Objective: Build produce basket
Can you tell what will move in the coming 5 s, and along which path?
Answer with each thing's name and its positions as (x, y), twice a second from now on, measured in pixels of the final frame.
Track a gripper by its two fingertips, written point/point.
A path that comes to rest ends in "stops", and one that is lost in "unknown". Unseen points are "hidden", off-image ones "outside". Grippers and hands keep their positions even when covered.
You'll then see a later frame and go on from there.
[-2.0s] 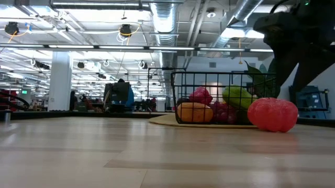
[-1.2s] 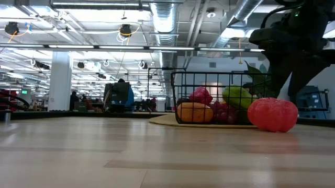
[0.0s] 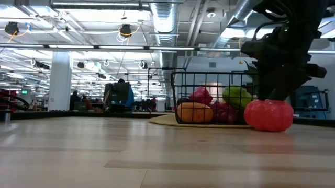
red tomato: (269, 115) (264, 112) (259, 109) (309, 110) (334, 115) stops
robot's left gripper: outside outside outside outside outside (86, 7)/(86, 7) (75, 23)/(75, 23) (67, 34)/(67, 34) (65, 44)/(65, 44) (79, 38)/(79, 38) (84, 44)/(84, 44)
robot's right gripper: (261, 114)/(276, 116) (269, 118)/(271, 118) (277, 124)/(277, 124) (272, 116)/(273, 117) (268, 115)/(268, 115) (240, 58)/(240, 58) outside outside outside outside outside

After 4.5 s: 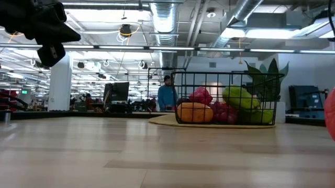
robot's left gripper: (79, 38)/(79, 38) (84, 44)/(84, 44) (86, 46)/(86, 46) (86, 45)/(86, 45) (81, 47)/(81, 47) (81, 47)/(81, 47) (82, 50)/(82, 50) (81, 55)/(81, 55) (77, 65)/(77, 65) (76, 65)/(76, 65) (73, 69)/(73, 69)
robot's right gripper: outside outside outside outside outside outside outside outside outside/(320, 8) outside outside

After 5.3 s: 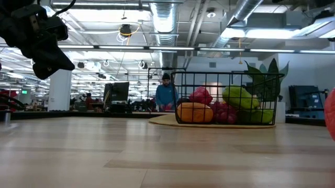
robot's right gripper: outside/(331, 24) outside/(289, 33) outside/(299, 36) outside/(332, 29) outside outside (330, 9)/outside outside outside outside outside

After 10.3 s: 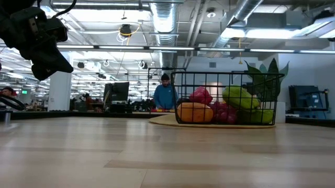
red tomato: hidden hidden hidden hidden hidden hidden hidden (208, 47) (210, 58) (212, 70) (214, 81)
robot's right gripper: outside outside outside outside outside outside (221, 37)/(230, 43) (200, 53)/(213, 54) (207, 67)/(219, 65) (211, 83)/(223, 80) (207, 89)/(218, 87)

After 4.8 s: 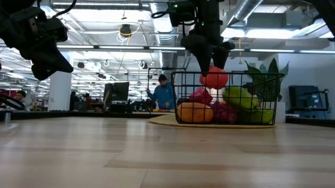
red tomato: (214, 77) (214, 87) (215, 96) stops
robot's right gripper: (208, 83)/(219, 82) (208, 99)/(219, 96) (205, 94)/(219, 91) (199, 63)/(211, 69) (201, 22)/(208, 40) outside outside outside outside outside outside

